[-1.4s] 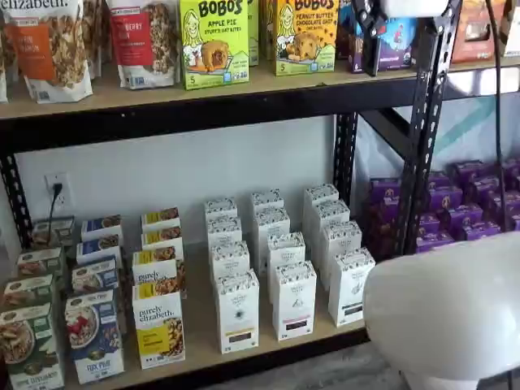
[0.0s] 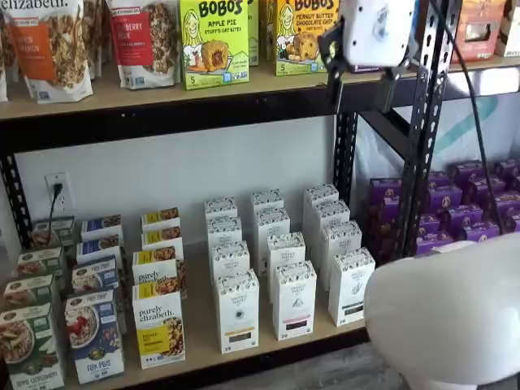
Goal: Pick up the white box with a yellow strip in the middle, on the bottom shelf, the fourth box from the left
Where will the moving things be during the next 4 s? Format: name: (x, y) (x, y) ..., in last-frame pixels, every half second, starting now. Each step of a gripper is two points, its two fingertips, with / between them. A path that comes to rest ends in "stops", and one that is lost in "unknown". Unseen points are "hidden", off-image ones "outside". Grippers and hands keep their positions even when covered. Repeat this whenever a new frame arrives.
gripper: (333, 106)/(379, 107) (303, 154)/(347, 151) (281, 197)/(323, 191) (270, 229)/(310, 222) (258, 248)/(296, 238) (249, 265)/(284, 255) (239, 277)/(272, 268) (234, 273)/(266, 265) (232, 276)/(262, 269)

